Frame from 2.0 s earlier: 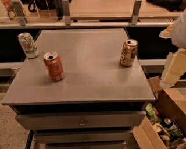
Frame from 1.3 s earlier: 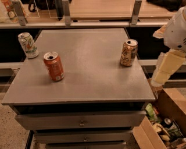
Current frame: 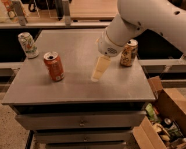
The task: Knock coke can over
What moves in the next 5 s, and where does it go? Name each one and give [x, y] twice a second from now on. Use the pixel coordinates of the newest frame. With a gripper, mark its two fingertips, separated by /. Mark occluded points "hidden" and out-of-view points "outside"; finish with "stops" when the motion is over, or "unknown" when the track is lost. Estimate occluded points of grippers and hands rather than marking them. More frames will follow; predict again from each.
robot gripper: [94, 80]/[96, 42] [84, 80]/[86, 44] [74, 83]/[76, 48] [67, 84]/[69, 51] [66, 84]/[69, 50] [64, 85]/[68, 50] [63, 85]/[69, 50] [63, 85]/[70, 52] [62, 86]/[70, 54] [59, 84]/[67, 54] [56, 80]/[62, 54]

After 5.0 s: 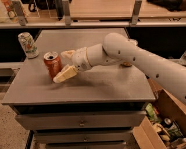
red coke can: [54, 67] [53, 64] [52, 63] [54, 59] [61, 58] [69, 59] [78, 60] [81, 60] [82, 62] [82, 64] [80, 71]
robot gripper: [56, 80]/[62, 54] [53, 74]/[59, 56] [52, 71]/[57, 56] [56, 68]/[59, 53] [63, 67]/[65, 52] [72, 67]/[73, 52] [80, 67]/[81, 52] [83, 67]/[83, 52] [83, 71]/[83, 51] [83, 75]/[83, 50] [83, 79]/[83, 48]

